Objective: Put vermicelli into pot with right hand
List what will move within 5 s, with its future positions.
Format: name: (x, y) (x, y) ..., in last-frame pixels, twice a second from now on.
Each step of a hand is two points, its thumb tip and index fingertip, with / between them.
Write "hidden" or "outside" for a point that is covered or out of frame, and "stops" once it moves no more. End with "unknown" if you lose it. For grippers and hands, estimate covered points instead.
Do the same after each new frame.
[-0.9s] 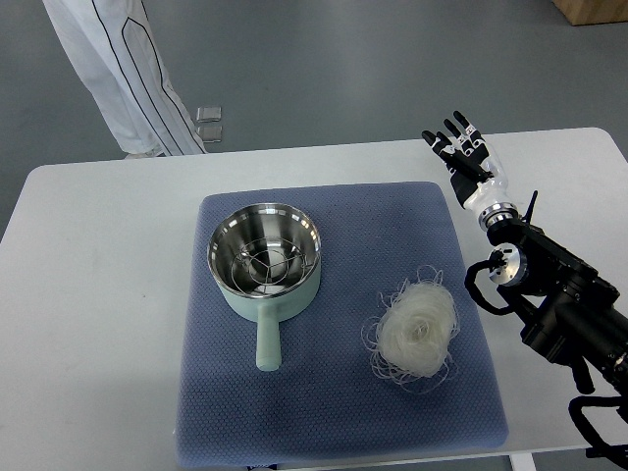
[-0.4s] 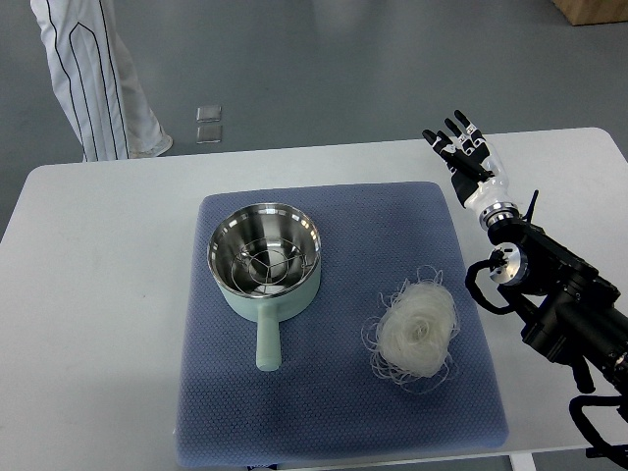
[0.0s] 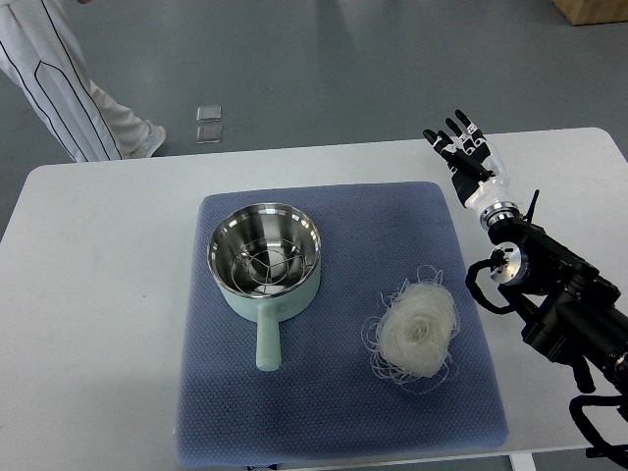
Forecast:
white vermicelli bundle: (416, 330) (416, 330) (416, 330) (416, 330) (416, 330) (416, 330) (416, 330) (415, 328) (412, 322) (409, 316) (400, 290)
right robot hand: (439, 149)/(426, 132) (438, 145)/(425, 127) (435, 141)/(423, 120) (418, 146)/(417, 93) (419, 182)/(405, 117) (443, 254)/(386, 202) (460, 314)/(389, 268) (459, 342)/(388, 300) (448, 334)/(385, 299) (436, 326)/(382, 299) (420, 299)/(375, 275)

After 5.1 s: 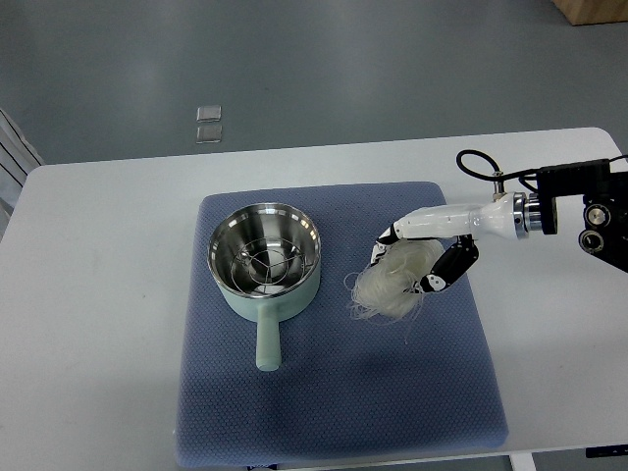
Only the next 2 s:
white vermicelli bundle: (396, 278) (349, 190) (246, 217) (250, 251) (253, 258)
right robot hand: (416, 287)/(372, 262) (375, 199)/(324, 173) (269, 226)/(224, 198) (271, 251)/(216, 213) (272, 207)/(211, 140)

